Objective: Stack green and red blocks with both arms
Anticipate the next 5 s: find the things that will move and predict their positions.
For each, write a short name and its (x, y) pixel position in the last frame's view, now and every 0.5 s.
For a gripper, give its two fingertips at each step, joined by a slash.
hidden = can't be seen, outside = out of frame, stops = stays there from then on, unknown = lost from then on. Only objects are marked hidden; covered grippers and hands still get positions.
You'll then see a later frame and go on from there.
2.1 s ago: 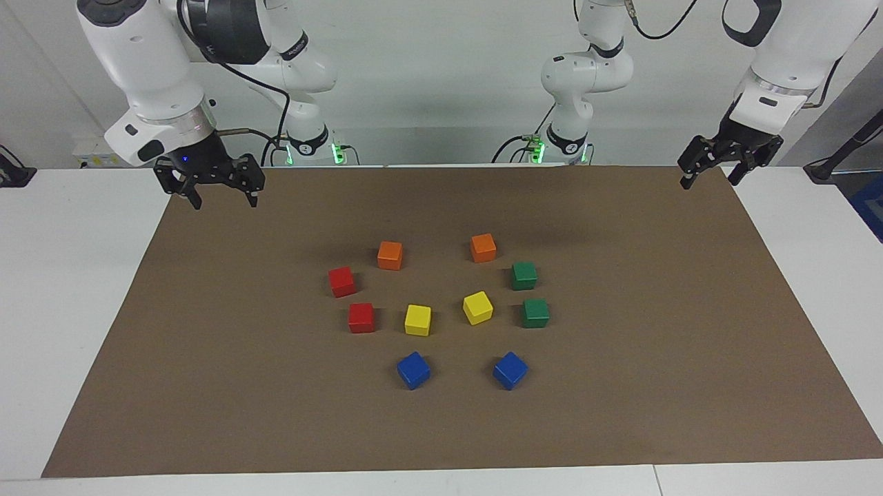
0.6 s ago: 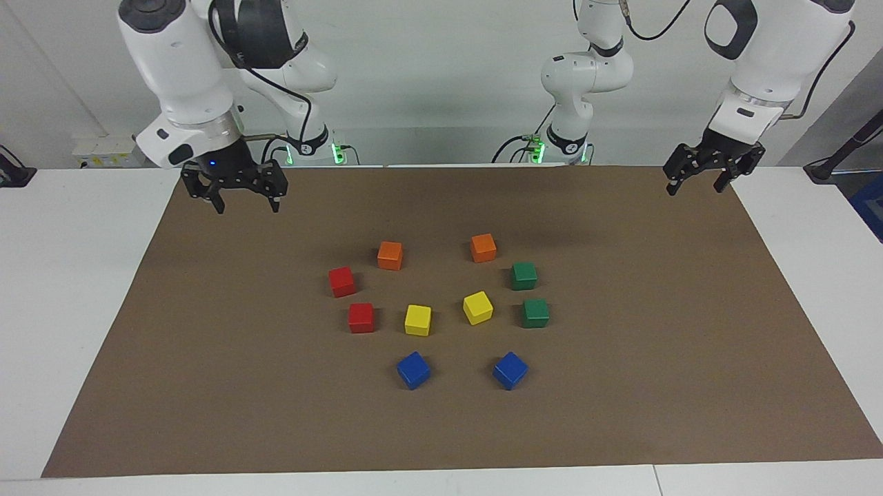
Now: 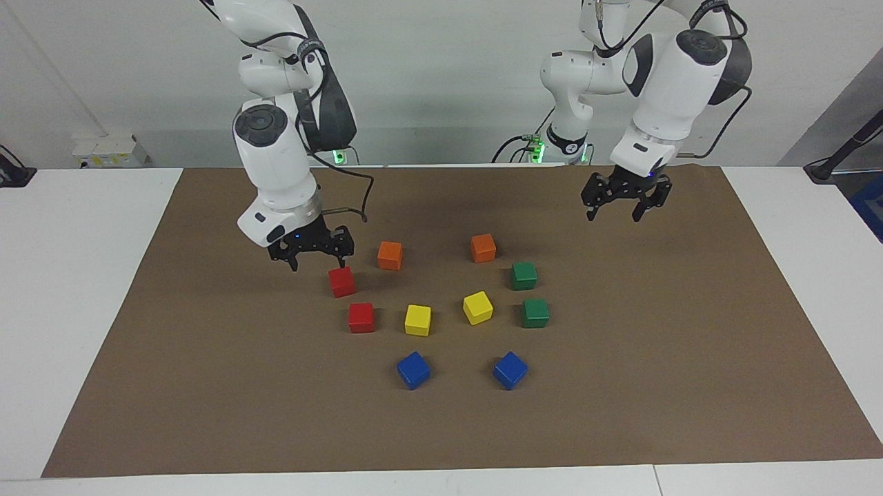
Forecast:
red block: (342, 281) (342, 281) (342, 281) (342, 281) (342, 281) (339, 282) (294, 289) (232, 298) (230, 308) stops
green block: (523, 276) (523, 276) (523, 276) (523, 276) (522, 276) (524, 278) (585, 273) (668, 265) (685, 263) (678, 270) (679, 270)
robot's left gripper: (592, 218)/(634, 218) (528, 254)/(566, 256) (511, 273)/(547, 273) (501, 278)/(537, 277) (501, 278)/(533, 278) (509, 282)/(529, 281) (568, 275)/(589, 274) (667, 266)/(687, 265) (667, 268)/(687, 268) (664, 274)/(684, 275) (669, 272)/(694, 274)
robot's right gripper: (296, 268)/(340, 266) (310, 278)/(350, 275) (319, 278)/(358, 274) (320, 279)/(358, 272) (322, 281)/(359, 274) (326, 286)/(355, 280) (275, 289)/(299, 287) (215, 302)/(239, 301) (220, 310)/(243, 310) (222, 310)/(245, 309) (200, 297)/(242, 295)

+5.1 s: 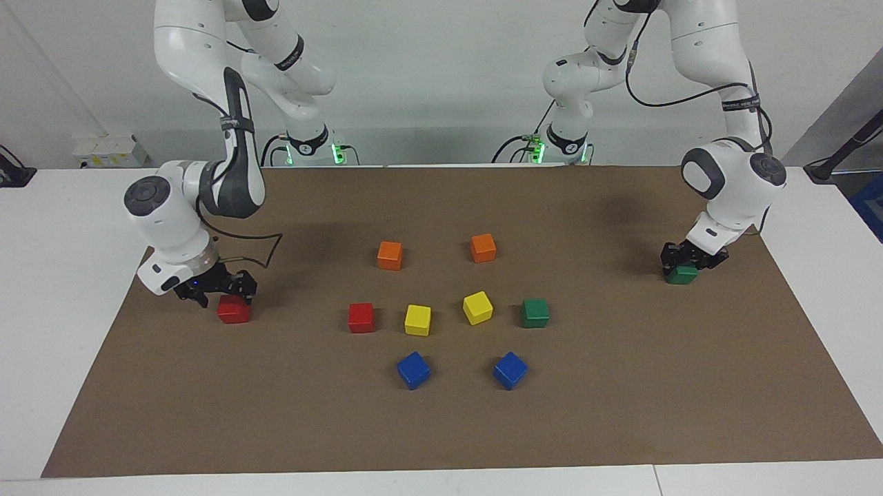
red block: (362, 317) (362, 317) (362, 317) (362, 317) (362, 317) (360, 318) (334, 315) (233, 302) (221, 301) stops
green block: (535, 313) (535, 313) (535, 313) (535, 313) (535, 313) (537, 313) (570, 303) (689, 261) stops
robot's left gripper: (672, 270)/(704, 272) (678, 269)/(718, 270) (581, 291)/(622, 293) (531, 317)/(571, 322) (520, 317)/(558, 322) (526, 320)/(548, 323) (571, 307)/(594, 307) (676, 263)/(701, 266) (692, 265)/(715, 268) (684, 268)/(706, 271) (684, 267)/(707, 269)
robot's right gripper: (190, 285)/(234, 283) (249, 265)/(298, 262) (318, 292)/(362, 291) (331, 306)/(373, 307) (336, 319)/(376, 320) (339, 322)/(377, 322) (326, 317)/(350, 316) (225, 304)/(252, 302) (200, 306)/(226, 304) (215, 304)/(239, 303) (213, 302)/(237, 301)

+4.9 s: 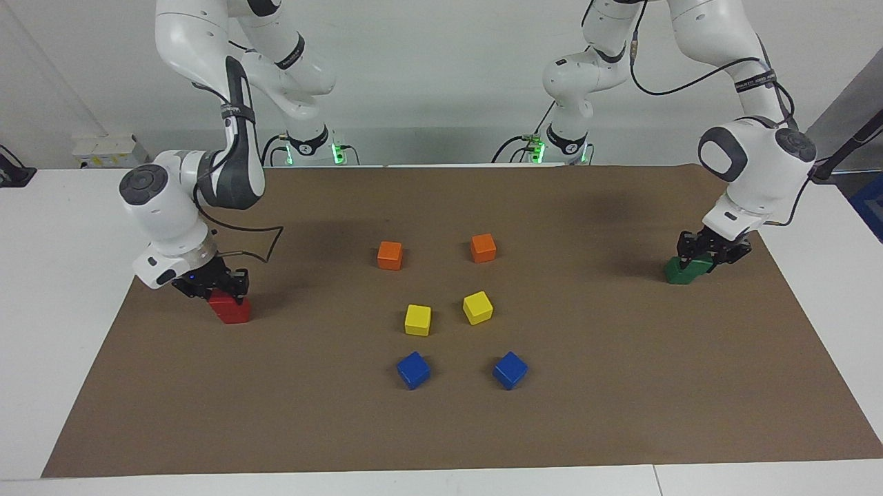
robot's left gripper: (685, 267)/(707, 270) (682, 268)/(704, 271) (682, 268)/(704, 271) (679, 265)/(718, 270) (701, 251)/(743, 256) (710, 217)/(751, 213) (712, 191)/(753, 187) (699, 180)/(742, 178) (682, 182)/(727, 180) stops
robot's right gripper: (214, 303)/(238, 302) (208, 301)/(232, 301) (210, 301)/(234, 300) (211, 301)/(234, 300) (211, 300)/(235, 300) (203, 298)/(242, 297) (200, 297)/(242, 295) (204, 258)/(252, 254) (213, 193)/(262, 192) (210, 194)/(259, 193) (202, 193)/(252, 193)

